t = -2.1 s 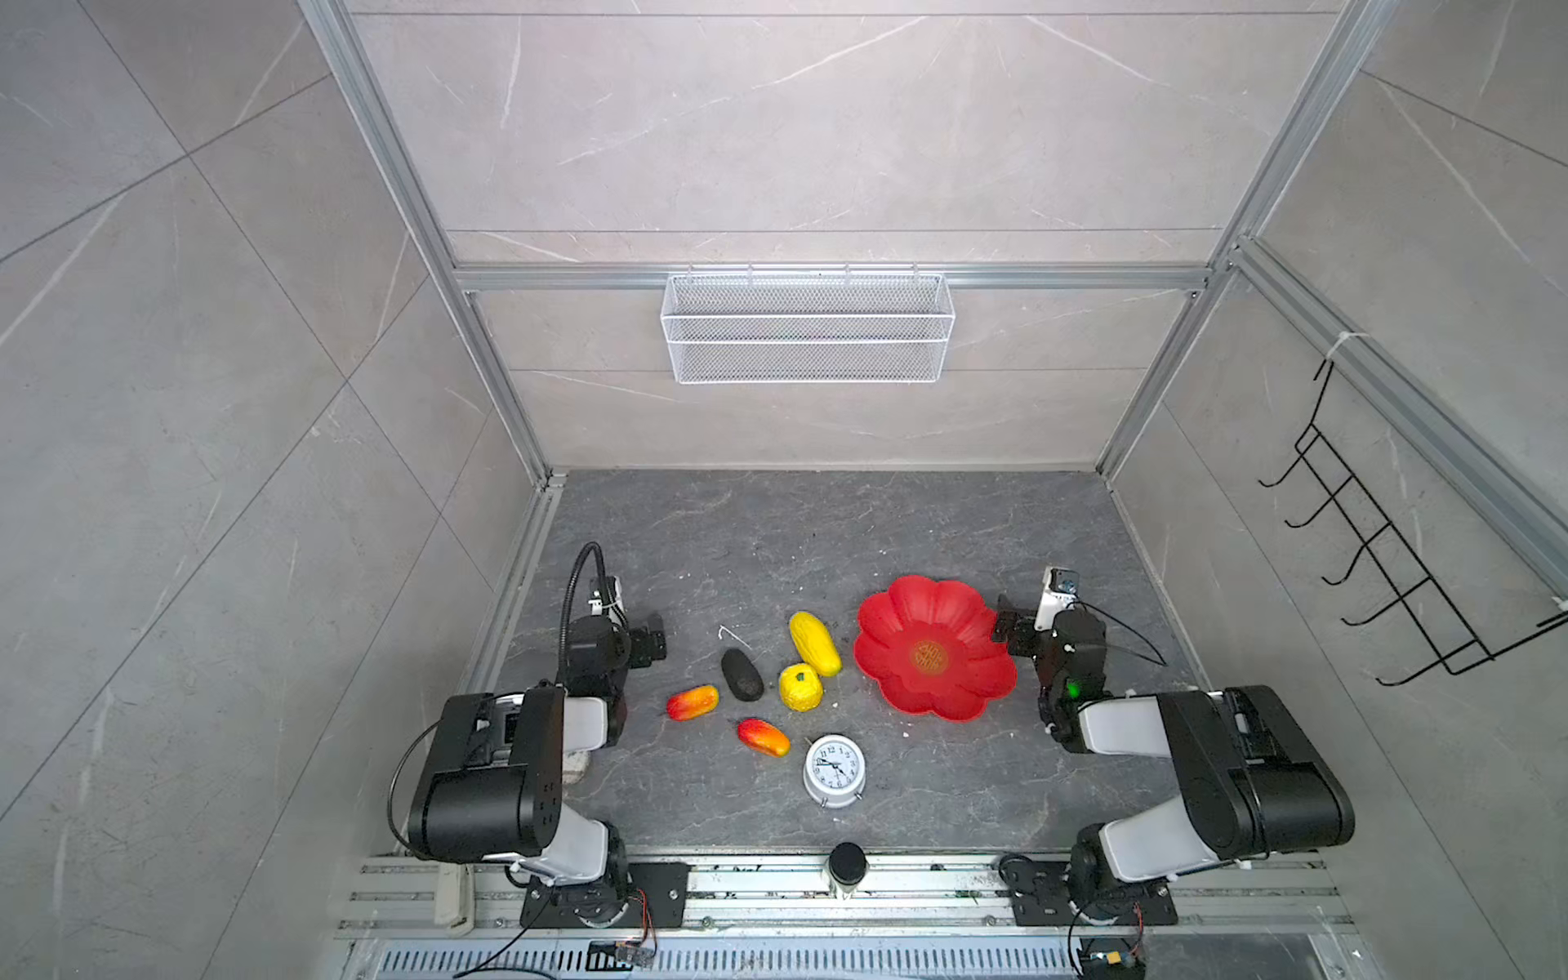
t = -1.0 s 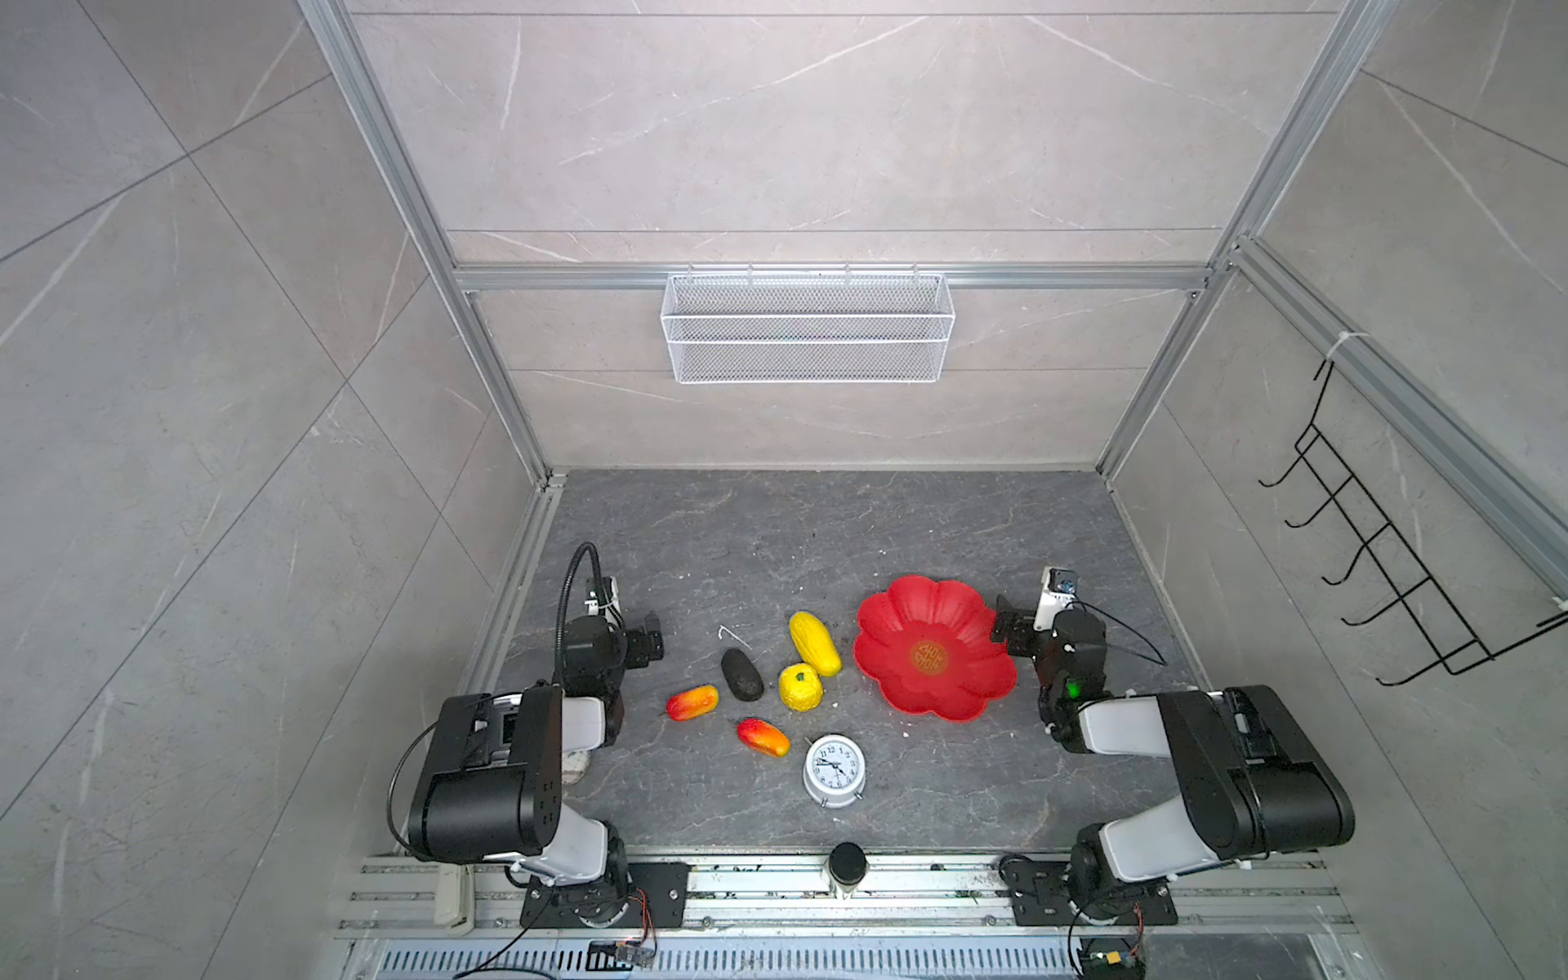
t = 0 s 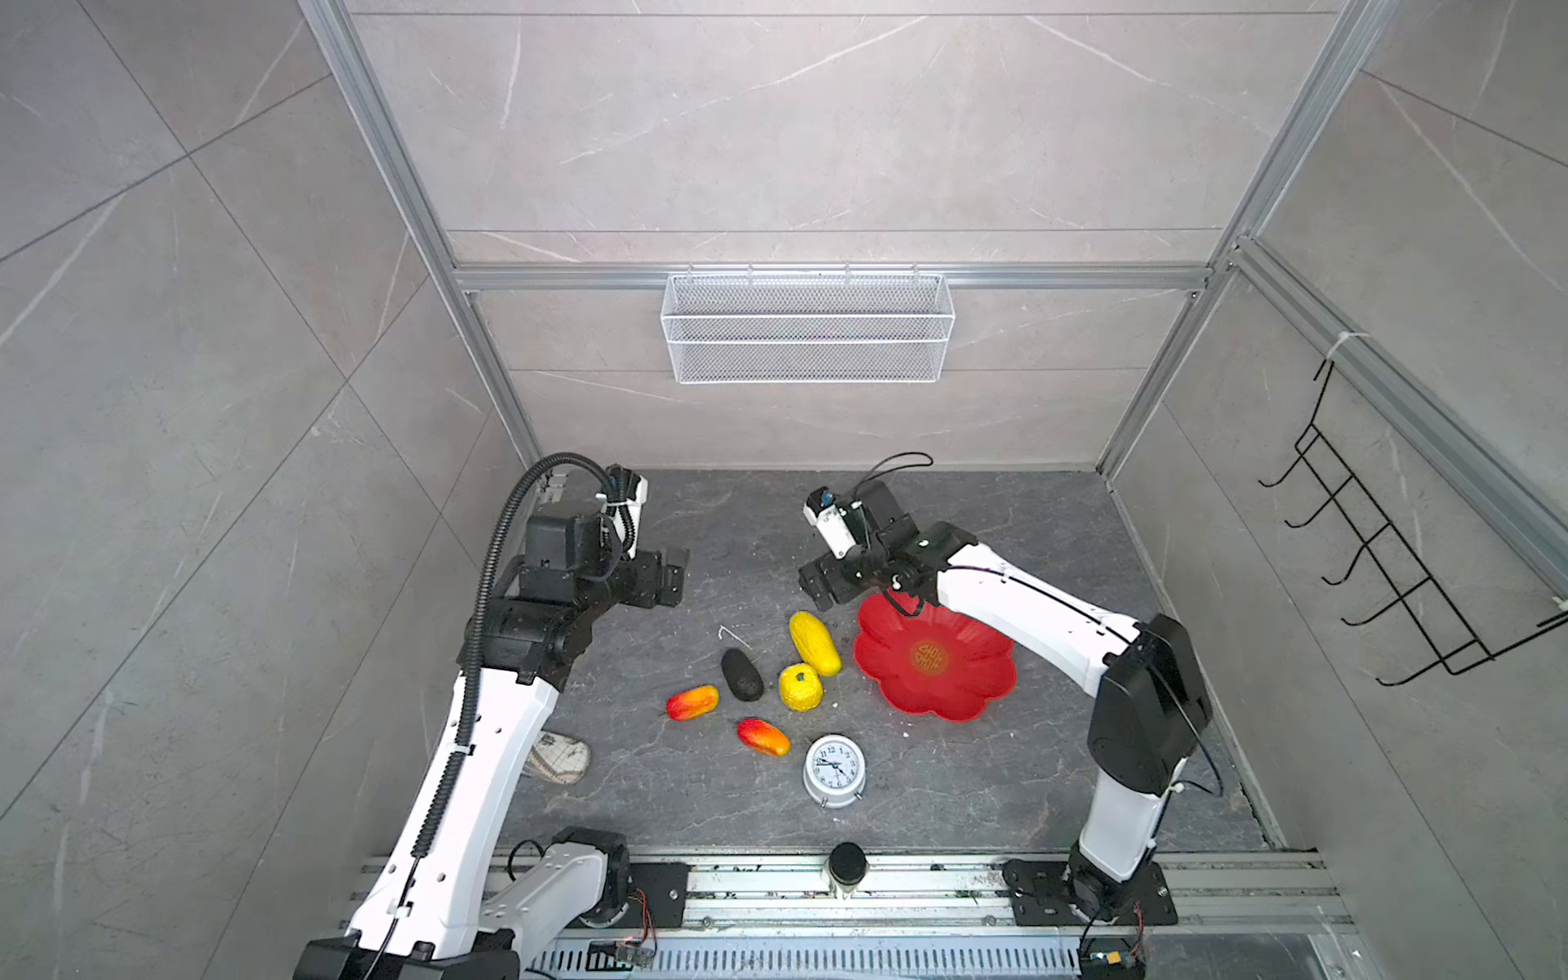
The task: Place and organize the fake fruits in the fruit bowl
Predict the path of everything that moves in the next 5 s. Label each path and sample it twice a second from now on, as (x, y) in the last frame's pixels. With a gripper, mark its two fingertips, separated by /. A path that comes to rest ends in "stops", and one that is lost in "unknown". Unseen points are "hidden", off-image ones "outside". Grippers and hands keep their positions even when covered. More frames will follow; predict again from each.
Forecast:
long yellow fruit: (813, 642) (813, 642) (816, 644) (859, 639) (945, 628) (951, 652) stops
round yellow apple: (799, 686) (799, 686) (799, 686) (799, 686) (799, 686) (799, 686) (799, 686) (799, 686) (802, 685) (807, 682) (863, 627)
left gripper: (686, 561)/(679, 598) (691, 593)/(681, 630) stops
right gripper: (821, 608)/(801, 576) (808, 647)/(789, 615) (804, 644)/(808, 622) (847, 630)/(857, 615) (932, 614)/(949, 606) (936, 640)/(958, 633) (925, 624)/(915, 593) (838, 658)/(816, 624) (805, 699)/(780, 666) (808, 694)/(785, 664) (870, 646)/(849, 614)

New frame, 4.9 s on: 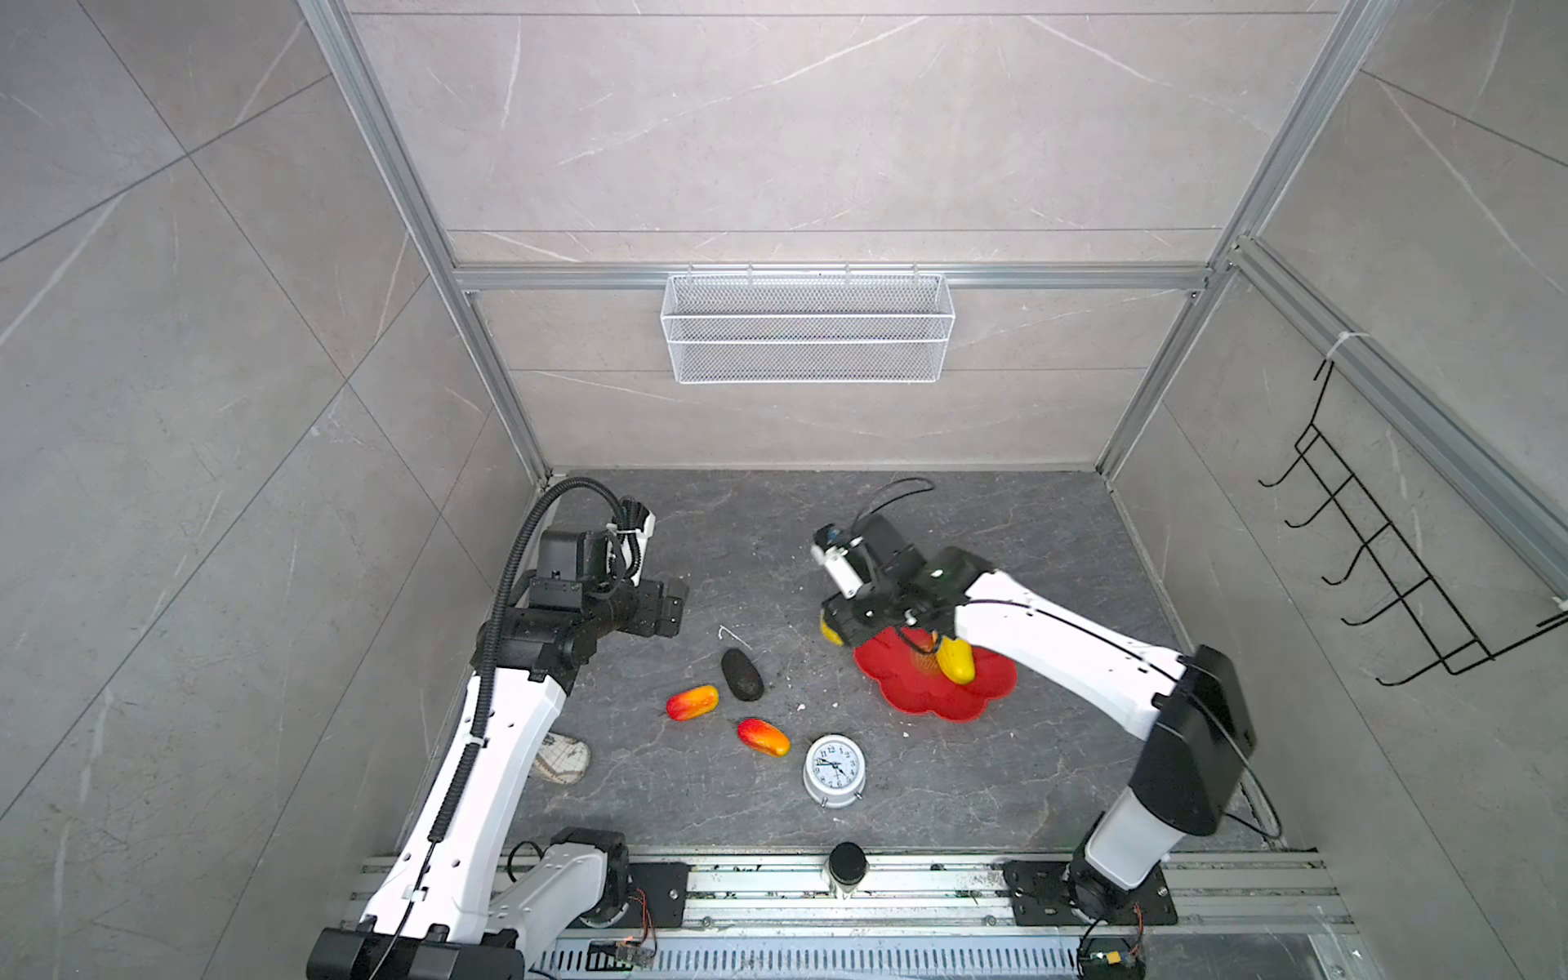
round yellow apple: (840, 625) (926, 635) stops
dark avocado: (740, 674) (740, 674) (740, 674) (740, 674) (740, 674) (740, 674) (753, 668) (871, 610) (925, 664) (933, 678) (936, 674)
right gripper: (850, 644)/(828, 612) (924, 649)/(909, 617) (916, 644)/(904, 615) (906, 634)/(892, 599) (819, 670)/(798, 636) (745, 703)/(721, 668) (760, 690)/(740, 656) (878, 641)/(859, 605) (922, 692)/(907, 657) (928, 705)/(911, 671) (916, 697)/(896, 661)

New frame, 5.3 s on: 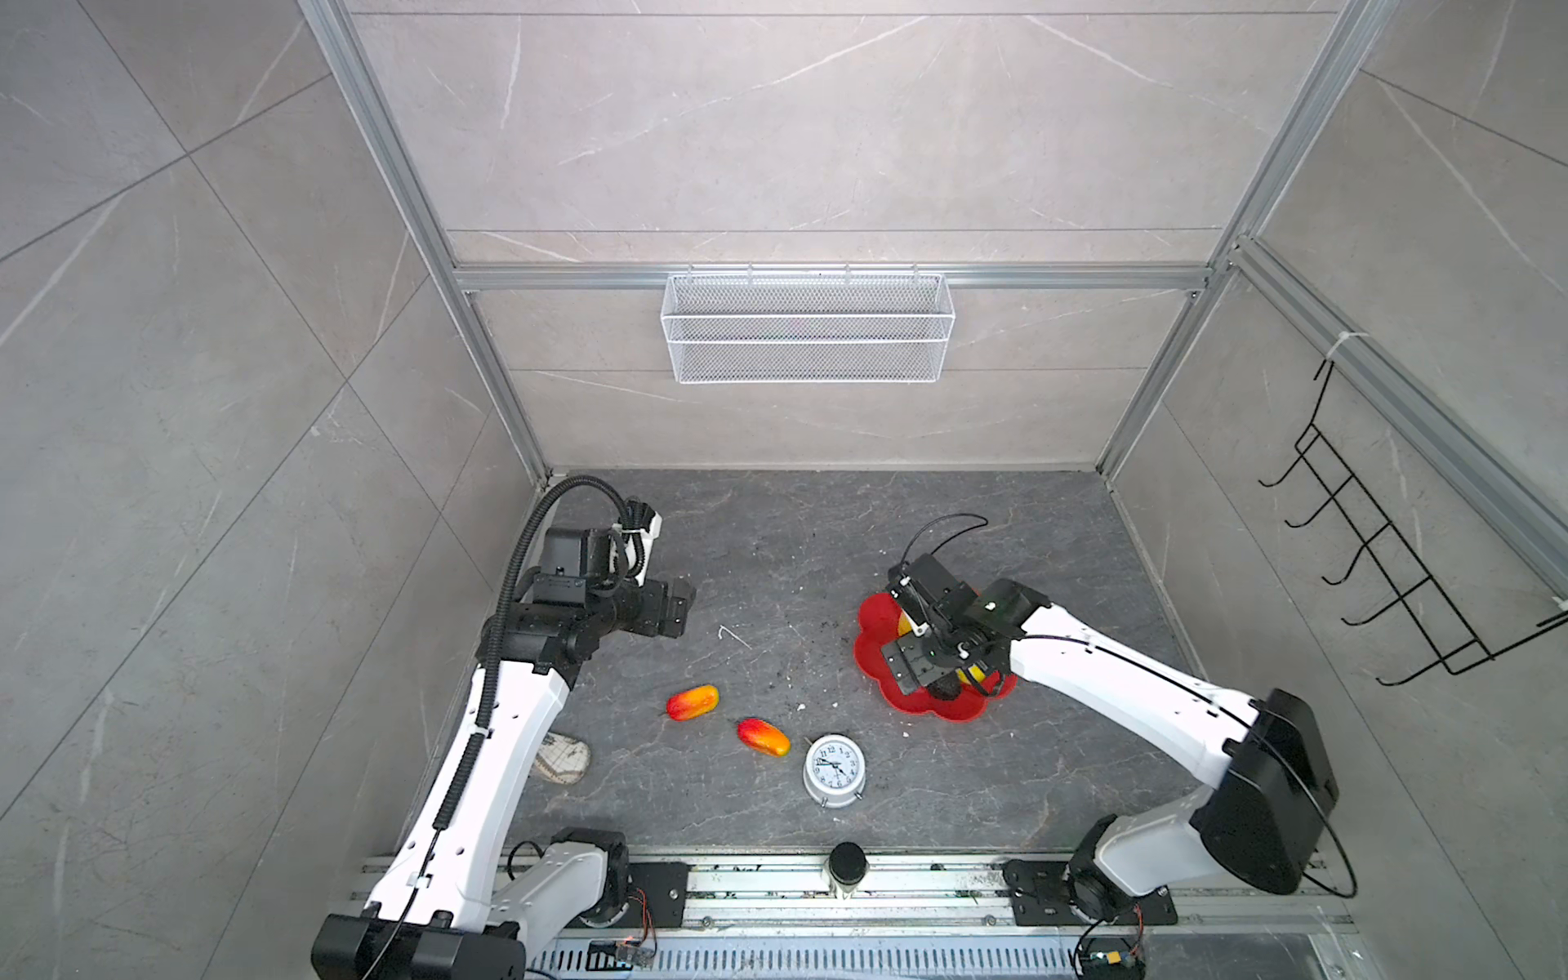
red-orange mango: (762, 735) (762, 735) (766, 735) (799, 693) (893, 672) (914, 679) (910, 669) hidden hidden hidden hidden
red-orange mango: (691, 703) (691, 703) (691, 703) (691, 703) (691, 703) (691, 703) (691, 703) (691, 703) (691, 703) (686, 697) (750, 674)
right gripper: (906, 691)/(885, 654) (808, 747)/(780, 715) (768, 757)/(741, 726) (801, 706)/(776, 676) (887, 686)/(869, 655) (905, 689)/(887, 658) (879, 673)/(856, 639) (790, 712)/(761, 683) (718, 739)/(689, 714) (712, 725)/(687, 698) (780, 710)/(755, 681)

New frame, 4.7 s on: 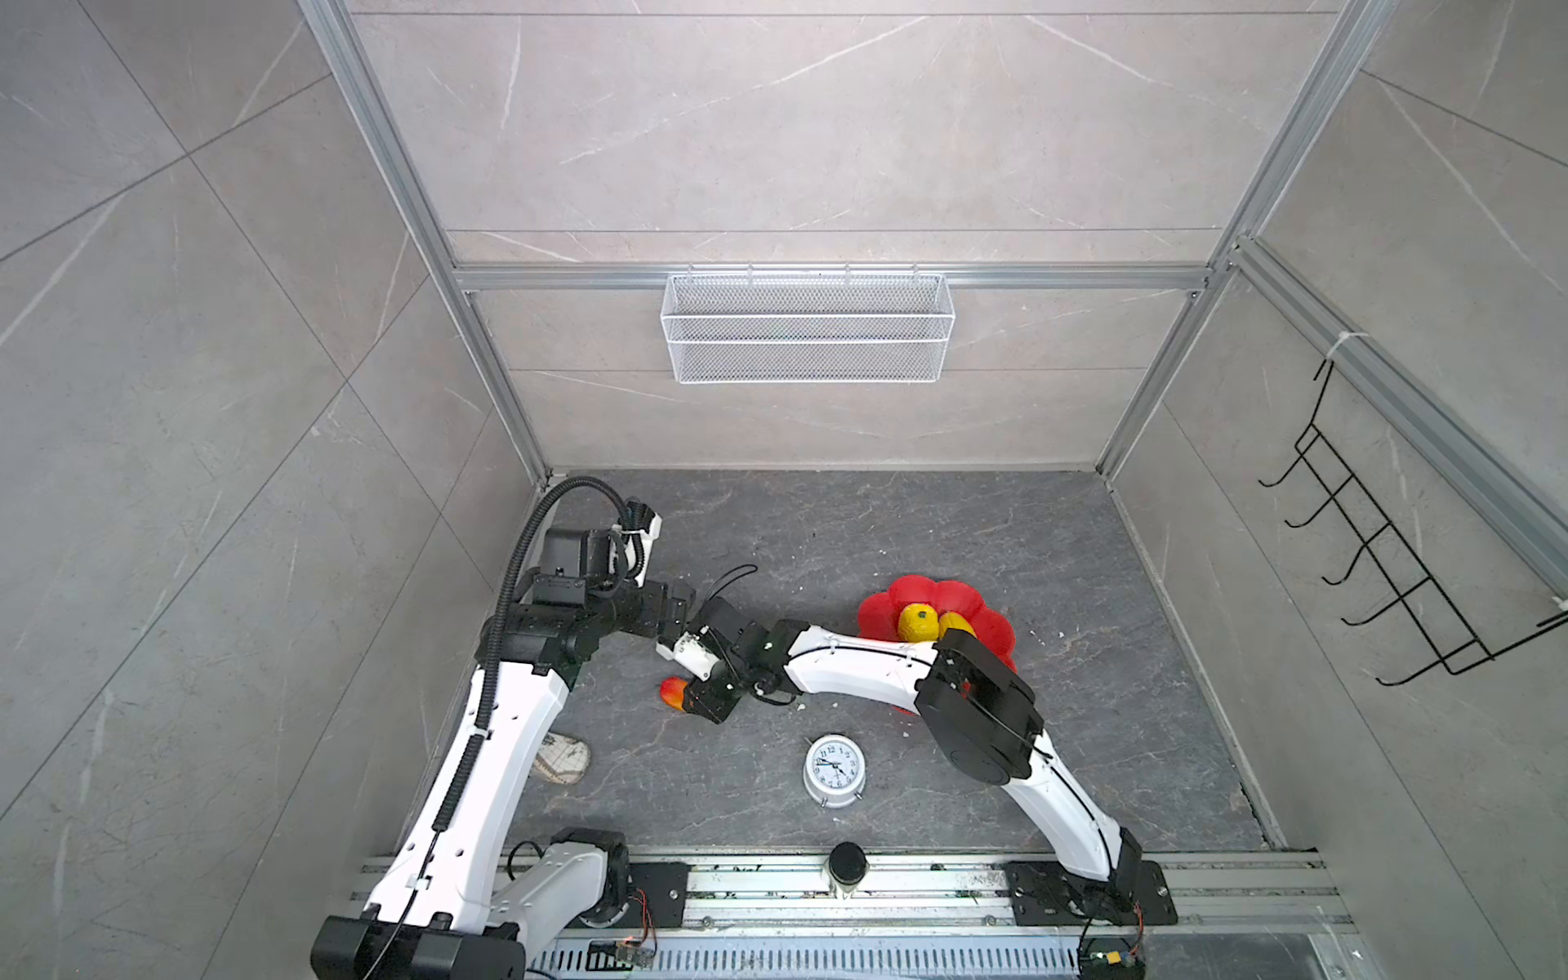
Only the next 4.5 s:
red-orange mango: (683, 693) (784, 664) (887, 649) stops
left gripper: (693, 593)/(683, 630) (693, 593)/(683, 630) (693, 593)/(683, 630) (693, 593)/(683, 630) (693, 592)/(683, 629) (690, 587)/(683, 624) (681, 597)/(678, 630) (663, 608)/(663, 640) (656, 617)/(658, 647) (654, 622)/(657, 652)
right gripper: (713, 720)/(689, 693) (814, 705)/(789, 674) (894, 686)/(877, 652) (884, 683)/(868, 649) (912, 649)/(901, 615) (1008, 605)/(1009, 572) (1014, 628)/(1021, 598) (1002, 632)/(1007, 603) stops

